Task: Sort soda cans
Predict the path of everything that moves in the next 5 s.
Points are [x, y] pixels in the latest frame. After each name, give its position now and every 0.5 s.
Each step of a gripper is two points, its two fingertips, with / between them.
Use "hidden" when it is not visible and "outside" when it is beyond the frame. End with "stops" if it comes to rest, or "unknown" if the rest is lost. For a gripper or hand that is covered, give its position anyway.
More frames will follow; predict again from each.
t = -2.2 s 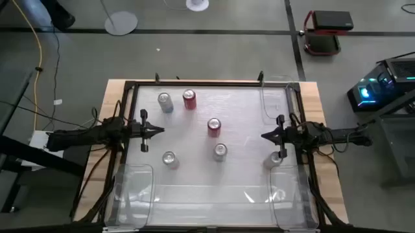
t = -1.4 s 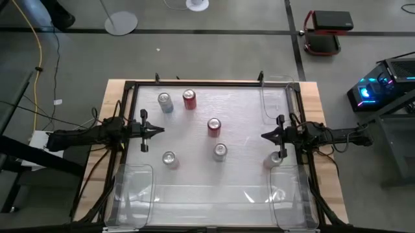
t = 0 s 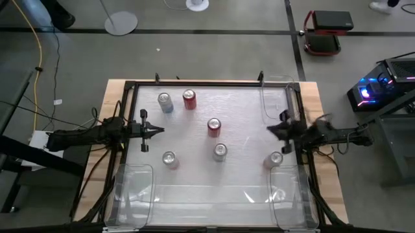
silver and orange soda can: [273, 160] [273, 160] [273, 160] [273, 160] [273, 160] [273, 160] [273, 160] [273, 160] [268, 156] [250, 146] [272, 165]
robot's right gripper: [268, 126]/[268, 126] [291, 115]/[291, 115] [264, 111]/[264, 111] [255, 118]/[255, 118] [265, 144]/[266, 143] [266, 159]/[278, 149] [270, 161]/[285, 153] [268, 163]/[281, 156] [265, 153]/[275, 147] [252, 150]/[261, 141] [275, 195]/[286, 185]

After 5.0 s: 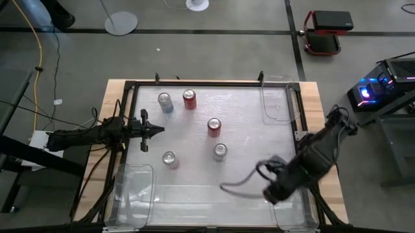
silver and orange soda can: [272, 165] [290, 183] [293, 192] [295, 197] hidden hidden hidden hidden hidden hidden hidden
robot's right gripper: [275, 195]/[286, 185] [295, 207]/[307, 199] [296, 213]/[306, 204] [302, 217]/[309, 205] [303, 218]/[308, 204] [303, 222]/[306, 207] [304, 223]/[309, 208] [302, 222]/[307, 207] [301, 222]/[308, 208] [301, 225]/[308, 210] [297, 221]/[303, 205]

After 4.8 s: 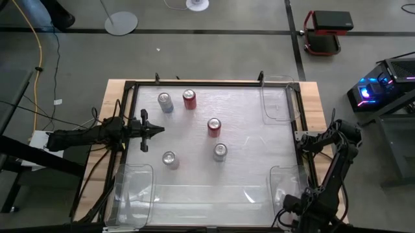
robot's right gripper: [298, 223]/[304, 207] [293, 219]/[300, 204] [285, 212]/[293, 199] [293, 210]/[294, 208] [294, 211]/[295, 211] [287, 207]/[288, 207] [279, 177]/[279, 176] [225, 145]/[226, 144] [196, 139]/[197, 127] [172, 158]/[171, 144] [165, 167]/[163, 154]

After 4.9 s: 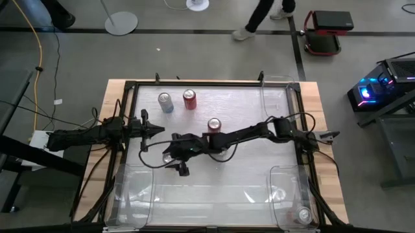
silver and orange soda can: [171, 160] [171, 160] [169, 159] [169, 159] [169, 159] [178, 162] [243, 181] [279, 197] [280, 202] [282, 208] [281, 213]
robot's right gripper: [165, 167]/[163, 154] [166, 167]/[164, 154] [166, 165]/[164, 149] [166, 166]/[164, 151] [166, 165]/[164, 152] [176, 168]/[176, 153] [238, 183]/[241, 168] [275, 196]/[278, 183] [285, 205]/[288, 192] [281, 209]/[284, 196] [278, 217]/[282, 204]

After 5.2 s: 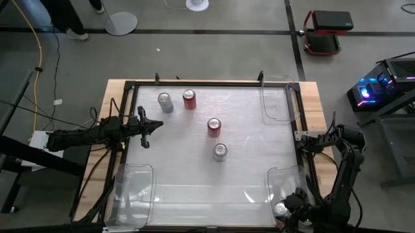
silver and orange soda can: [280, 214] [281, 213] [282, 212] [281, 211] [280, 210] [281, 212] [280, 208] [278, 207] [276, 210] [273, 204] [270, 190]
robot's right gripper: [276, 217]/[280, 204] [274, 213]/[281, 201] [276, 216]/[283, 202] [275, 214]/[280, 201] [275, 213]/[280, 200] [275, 215]/[281, 202] [273, 210]/[279, 196] [272, 209]/[277, 196] [269, 214]/[274, 201] [268, 210]/[274, 197] [262, 192]/[269, 180]

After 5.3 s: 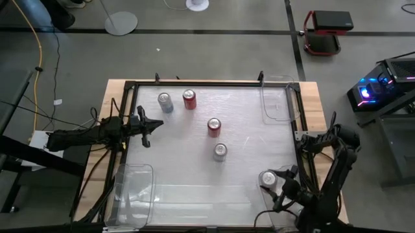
silver and orange soda can: [268, 183] [244, 181] [221, 179] [224, 180] [228, 181] [224, 176] [221, 173] [223, 175] [223, 176] hidden hidden
robot's right gripper: [260, 183]/[267, 170] [228, 185]/[233, 170] [216, 186]/[216, 171] [224, 185]/[223, 171] [224, 187]/[224, 174] [217, 181]/[217, 166] [216, 181]/[216, 166] [216, 182]/[216, 164] [217, 180]/[216, 162] [219, 183]/[218, 164] [221, 182]/[220, 165]

